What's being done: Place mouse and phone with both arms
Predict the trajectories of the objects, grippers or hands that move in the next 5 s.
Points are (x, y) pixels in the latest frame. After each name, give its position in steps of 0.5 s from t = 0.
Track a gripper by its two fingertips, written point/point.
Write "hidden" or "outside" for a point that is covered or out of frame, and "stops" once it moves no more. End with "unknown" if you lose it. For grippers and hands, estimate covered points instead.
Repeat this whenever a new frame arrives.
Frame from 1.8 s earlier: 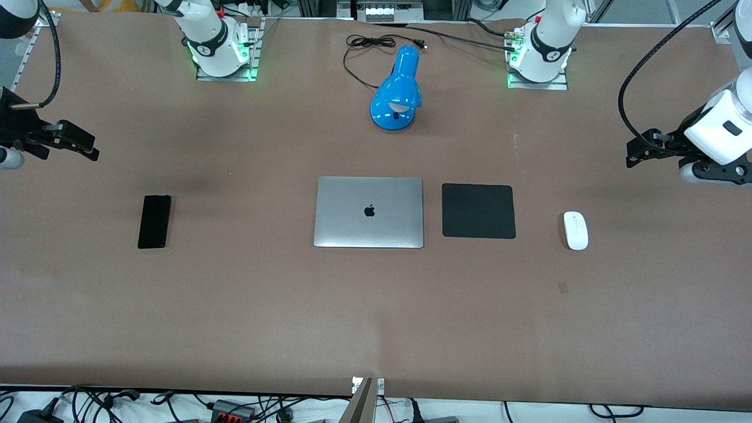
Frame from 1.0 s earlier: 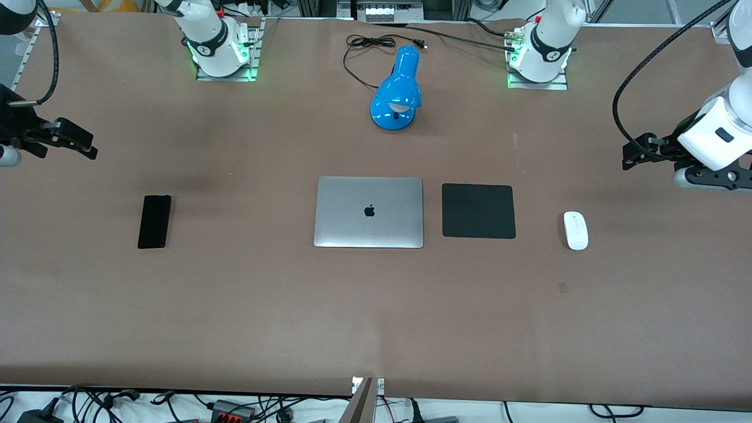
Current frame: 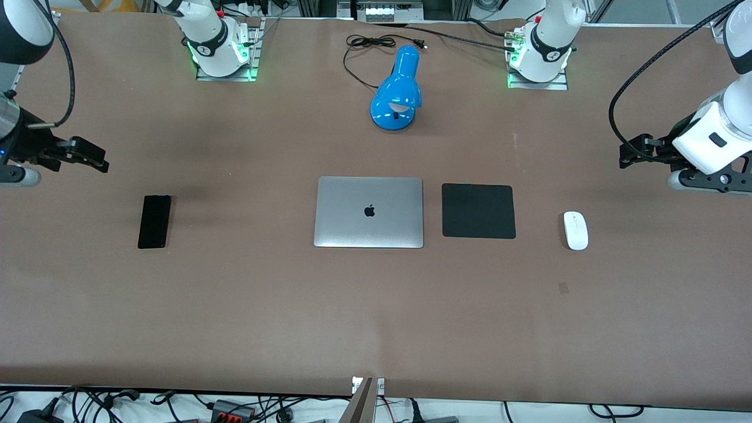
white computer mouse: (576, 230) (576, 230) (576, 230) (576, 230) (576, 230) (576, 230) (576, 230) (577, 232) (559, 236) (506, 224) (487, 217)
robot's left gripper: (622, 164)/(668, 167) (618, 163)/(663, 167) (598, 196)/(640, 198) (593, 231)/(631, 232) (571, 243)/(604, 243) (574, 236)/(605, 235) (563, 238)/(593, 238) (566, 237)/(585, 237) (557, 246)/(578, 247) (484, 229)/(504, 230) (476, 223)/(496, 224)
robot's right gripper: (61, 168)/(104, 169) (74, 178)/(116, 178) (87, 183)/(127, 184) (109, 191)/(146, 191) (118, 209)/(152, 211) (126, 213)/(157, 216) (134, 221)/(165, 223) stops

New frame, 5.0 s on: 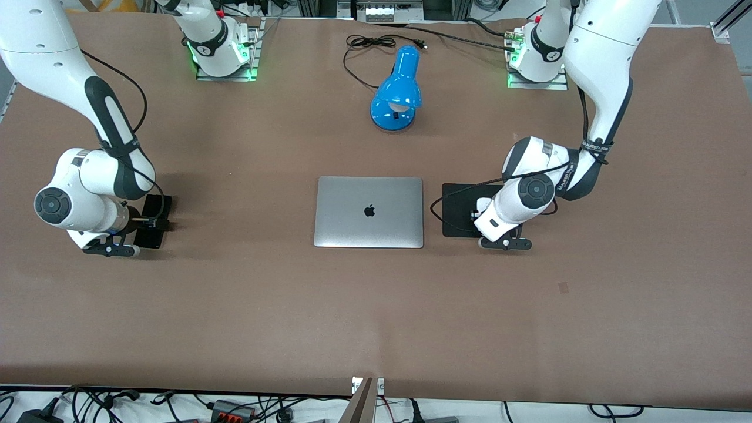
black smartphone: (153, 222) (153, 222) (153, 222) (153, 221) (188, 219) (234, 216) (280, 214) (289, 215) stops
robot's left gripper: (476, 222)/(496, 223) (474, 221)/(498, 221) (474, 224)/(505, 223) (517, 226)/(555, 227) (602, 215)/(643, 224) (626, 178)/(670, 187) (628, 164)/(674, 166) (627, 160)/(674, 162) stops
robot's right gripper: (135, 223)/(164, 226) (135, 223)/(165, 226) (140, 223)/(164, 226) (141, 223)/(165, 225) (159, 224)/(185, 223) (228, 216)/(254, 216) (267, 217)/(291, 218) (274, 218)/(298, 219) (279, 218)/(304, 218) (265, 223)/(297, 224) (201, 222)/(240, 223)

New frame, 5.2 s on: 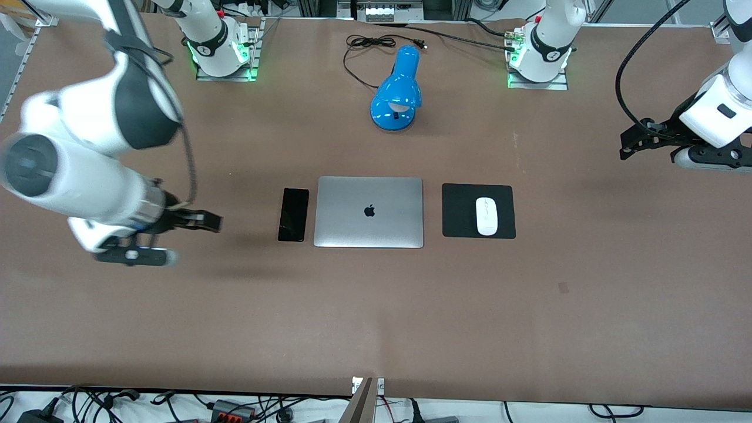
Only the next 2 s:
robot's right gripper: (173, 224)/(213, 227) (55, 220)/(101, 223) (20, 203)/(70, 206) (41, 176)/(87, 178) (47, 156)/(92, 158)

